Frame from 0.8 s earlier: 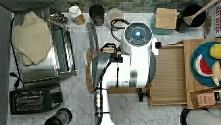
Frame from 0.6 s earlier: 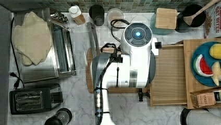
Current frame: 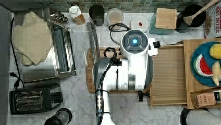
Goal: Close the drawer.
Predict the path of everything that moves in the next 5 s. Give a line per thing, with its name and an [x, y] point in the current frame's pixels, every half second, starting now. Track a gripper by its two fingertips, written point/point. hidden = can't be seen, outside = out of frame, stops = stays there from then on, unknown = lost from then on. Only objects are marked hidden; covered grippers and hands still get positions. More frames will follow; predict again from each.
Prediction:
wooden drawer with black handles: [166, 75] [166, 75] [166, 75] [166, 75] [166, 75] [166, 75] [168, 75] [176, 75] [193, 74] [200, 74] [201, 74]
gripper: [133, 58]/[131, 57] [129, 69]/[126, 68] [129, 66]/[125, 65] [126, 69]/[123, 69] [128, 73]/[126, 73] [134, 75]/[131, 75] [137, 76]/[134, 76] [145, 77]/[142, 77] [162, 74]/[159, 74] [172, 74]/[169, 74] [172, 73]/[169, 74]

